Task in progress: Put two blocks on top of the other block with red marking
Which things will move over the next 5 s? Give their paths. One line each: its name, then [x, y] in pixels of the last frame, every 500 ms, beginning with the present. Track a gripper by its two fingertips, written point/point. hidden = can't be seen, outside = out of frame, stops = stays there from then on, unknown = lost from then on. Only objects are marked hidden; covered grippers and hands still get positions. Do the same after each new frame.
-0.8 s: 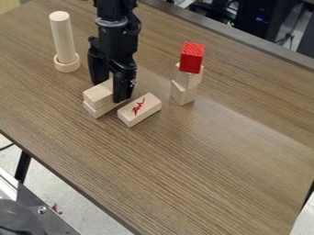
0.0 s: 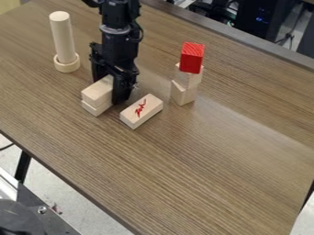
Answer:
plain rectangular wooden block: [103, 90] [105, 86] [107, 79] [112, 82] [122, 90] [130, 89] [135, 89] [140, 91] [144, 91] [147, 92] [148, 93]
plain rectangular wooden block: [103, 99] [106, 95] [108, 89] [112, 91] [121, 100] [129, 98] [135, 99] [140, 101] [144, 101] [146, 102] [147, 102]
black robot gripper: [102, 90]/[119, 103] [105, 87]/[123, 99] [107, 80]/[126, 92] [112, 83]/[132, 95] [121, 91]/[141, 103] [129, 90]/[148, 102] [133, 90]/[153, 102] [138, 92]/[158, 104] [142, 92]/[162, 105] [142, 92]/[166, 106] [139, 96]/[165, 112]

